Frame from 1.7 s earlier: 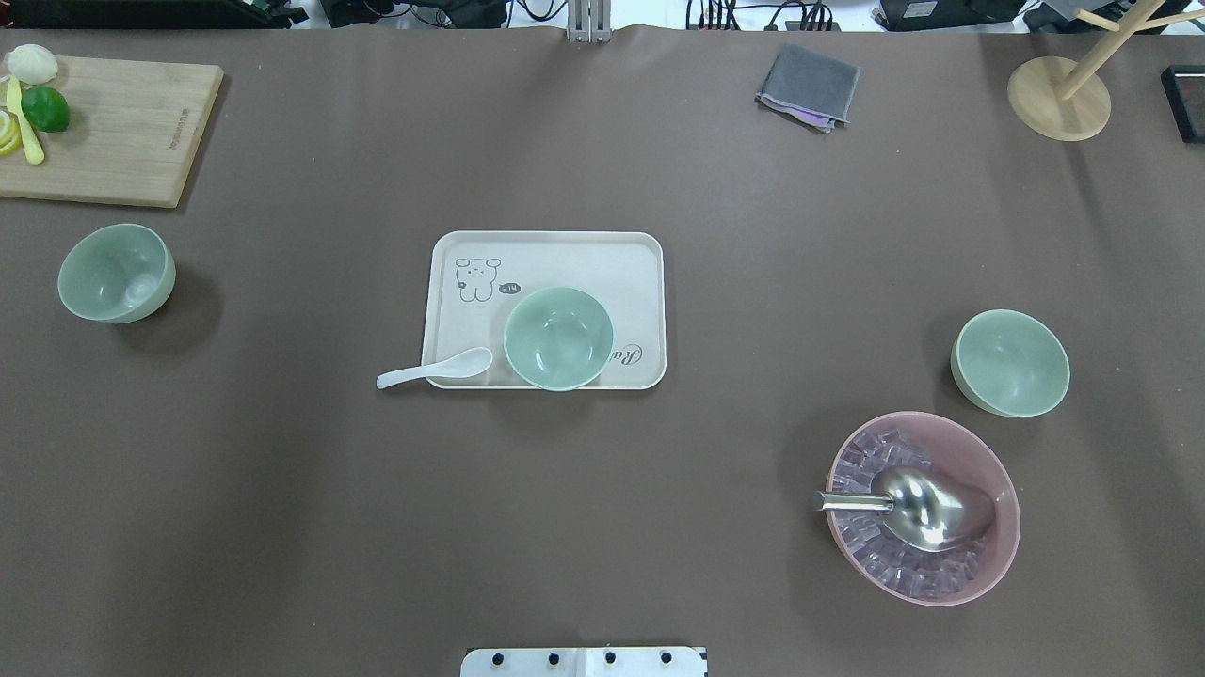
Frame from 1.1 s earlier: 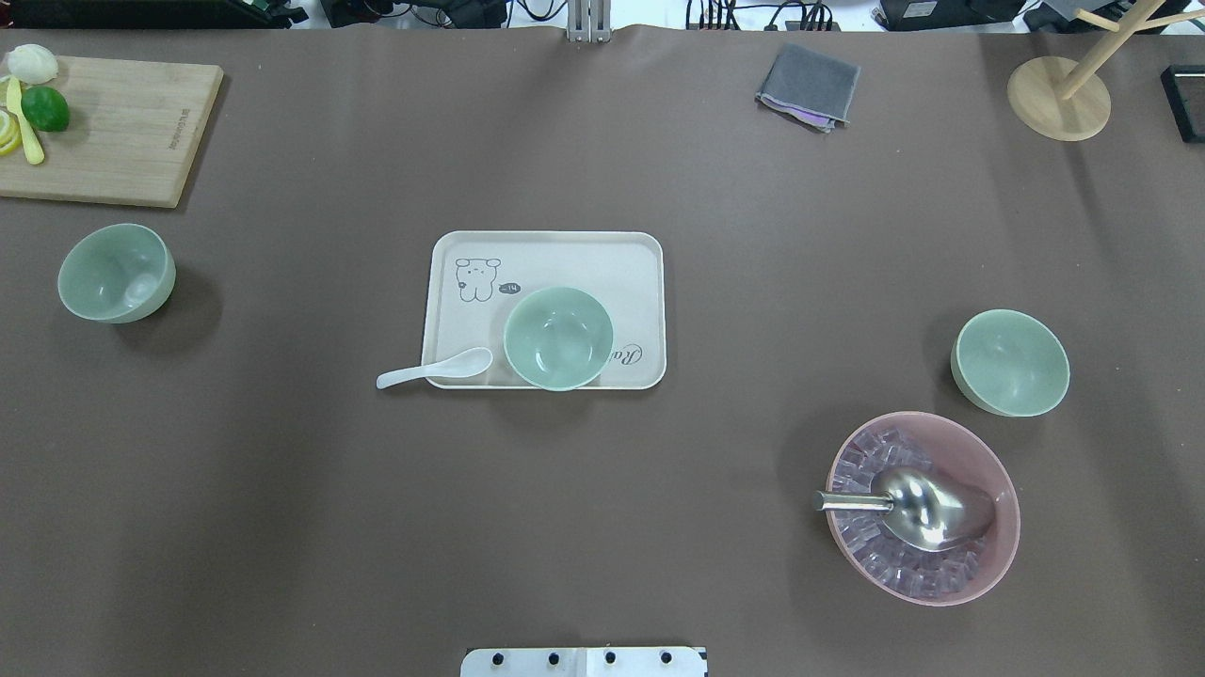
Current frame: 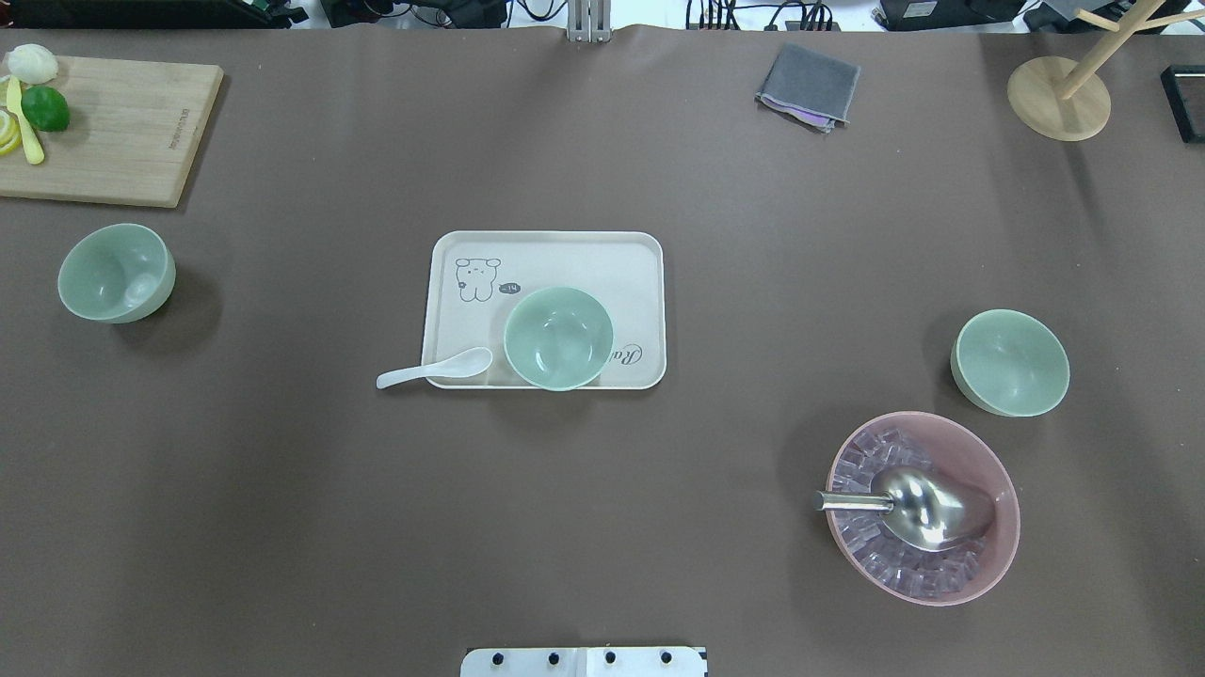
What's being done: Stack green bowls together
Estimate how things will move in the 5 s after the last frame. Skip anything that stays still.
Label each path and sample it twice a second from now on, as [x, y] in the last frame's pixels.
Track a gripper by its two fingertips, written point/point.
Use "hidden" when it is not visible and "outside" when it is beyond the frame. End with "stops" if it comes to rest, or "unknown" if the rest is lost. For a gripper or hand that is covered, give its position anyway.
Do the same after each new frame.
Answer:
green bowl: [117, 273] [117, 273] [117, 273] [117, 273] [117, 273] [117, 273] [117, 273] [117, 273] [118, 273] [130, 266] [176, 224]
robot's left gripper: outside outside outside outside/[27, 200] [4, 208]/[59, 225] [46, 238]/[79, 250] [57, 249]/[83, 259] [63, 255]/[86, 264] [67, 258]/[82, 264] [84, 250]/[87, 251] [125, 208]/[127, 209]
robot's right gripper: outside outside [1179, 260]/outside [1040, 271]/[1114, 262] [1033, 281]/[1111, 272] stops

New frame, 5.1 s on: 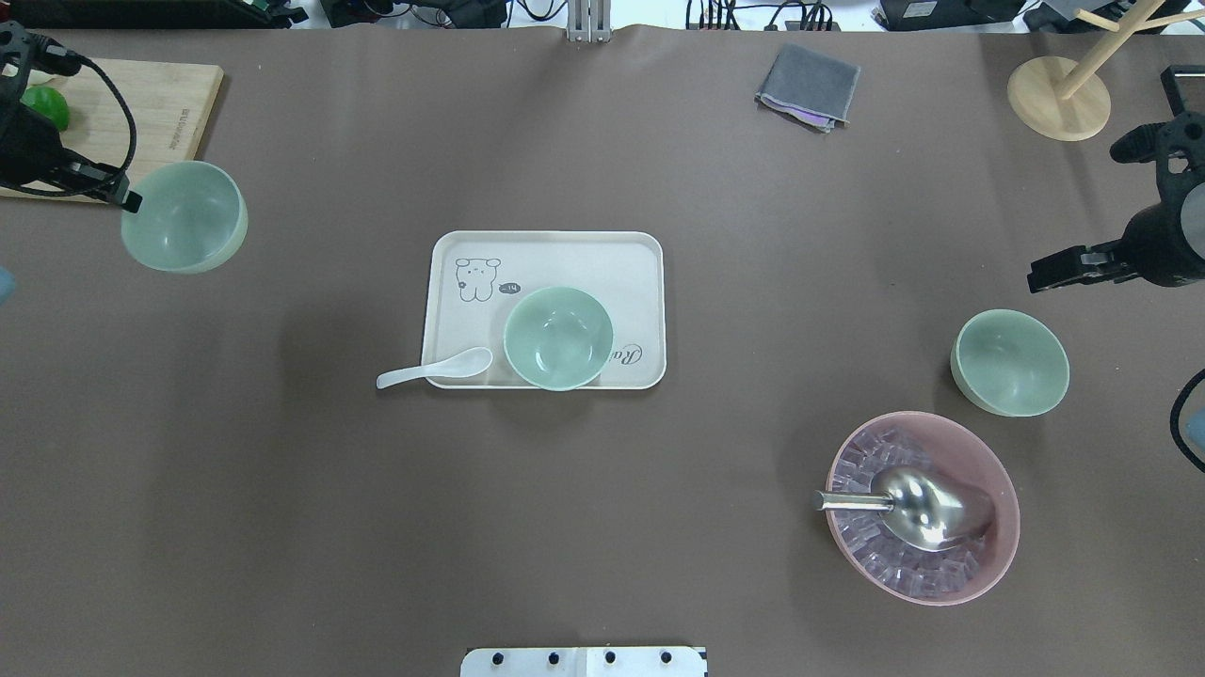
green bowl: [184, 216] [339, 242] [474, 283] [538, 319] [558, 333] stops
robot's left gripper: [136, 204]/[139, 205] [269, 225]/[273, 225] [421, 282]/[424, 282] [492, 324]/[496, 324] [501, 336]/[505, 336] [506, 335]/[510, 335] [506, 335]/[510, 335] [504, 336]/[507, 336] [508, 335]/[511, 334] [509, 335]/[512, 335] [505, 333]/[524, 332]

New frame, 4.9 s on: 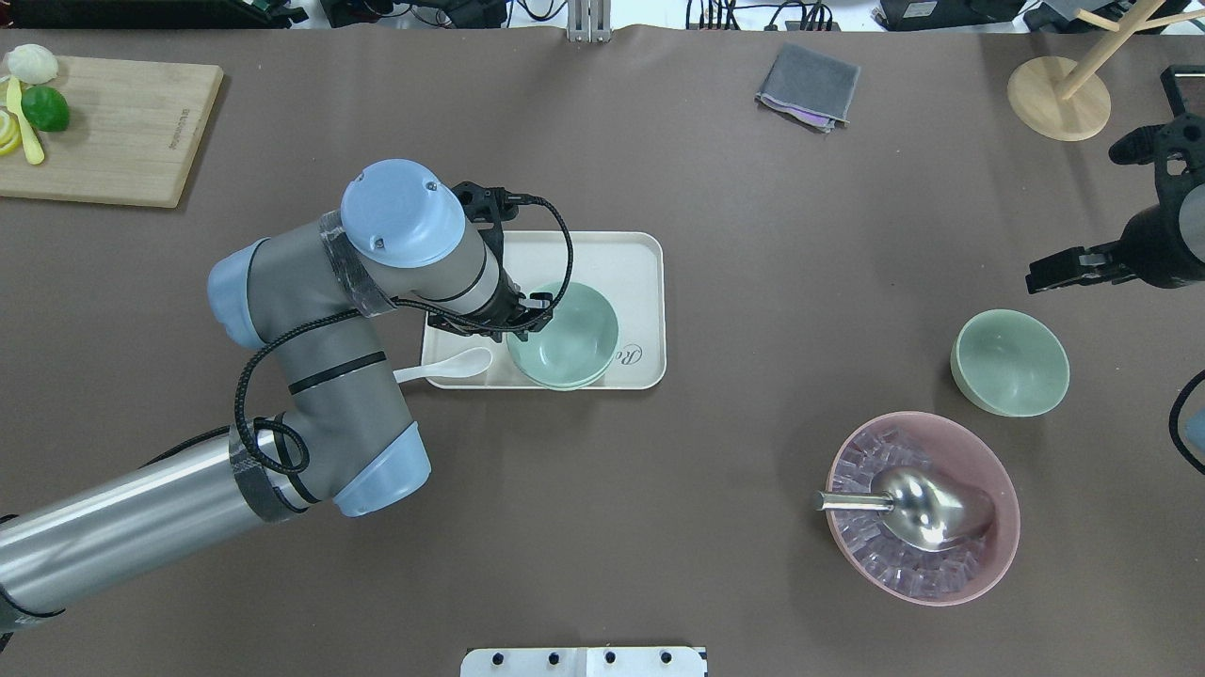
green bowl: [1009, 363] [1009, 363] [1009, 363] [1009, 363] [1009, 363] [1009, 363] [996, 353] [959, 325] [922, 297] [828, 289] [681, 300]
robot's left gripper: [508, 333]/[520, 333] [463, 322]/[534, 319] [331, 275]/[409, 281] [59, 193]/[133, 224] outside outside outside outside outside outside outside
robot's right gripper: [1029, 281]/[1107, 272] [1030, 282]/[1107, 272] [1031, 285]/[1108, 275] [1040, 299]/[1114, 286] [1046, 320]/[1113, 309] [1022, 347]/[1080, 340] [1020, 359]/[1069, 354] [1037, 357]/[1040, 357] [996, 321]/[999, 320] [856, 253]/[859, 253] [701, 301]/[705, 302]

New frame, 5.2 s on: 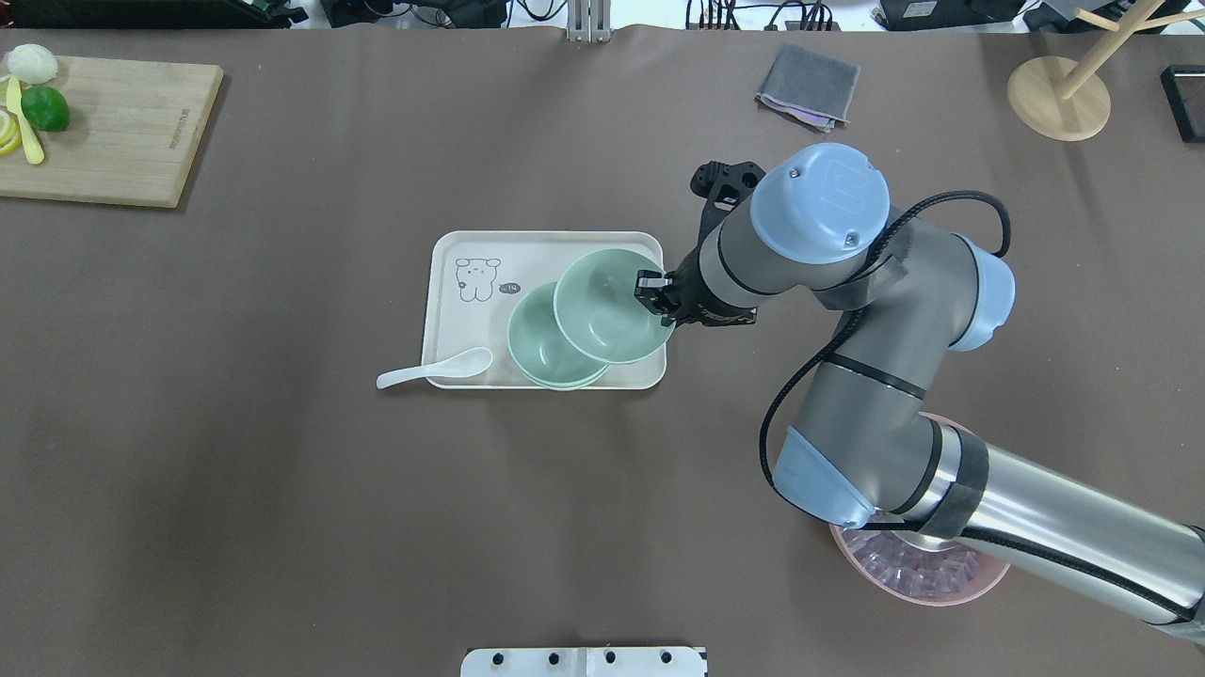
green bowl: [614, 305] [577, 317] [555, 322] [555, 319] [559, 319] [563, 321] stops
robot's right gripper: [669, 313]/[672, 314] [635, 328]/[639, 329] [614, 332]/[618, 333] [611, 326]/[614, 326] [615, 326]/[618, 327] [617, 327]/[621, 328] [617, 328]/[621, 328] [615, 331]/[619, 331] [615, 333]/[619, 334] [615, 334]/[619, 335] [599, 327]/[630, 334]

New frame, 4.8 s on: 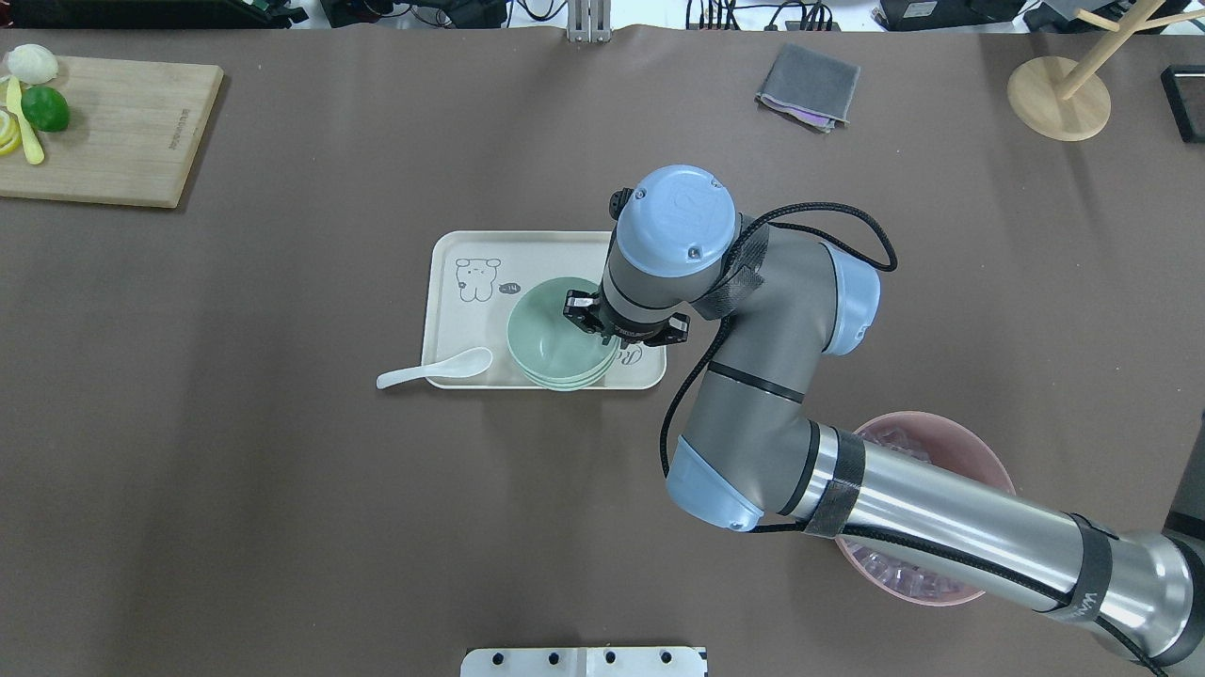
robot's right gripper: [611, 333]/[621, 335] [579, 315]/[640, 329] [606, 280]/[679, 294] [757, 244]/[830, 255] [919, 258]/[993, 271] [1165, 288]/outside outside outside outside outside outside

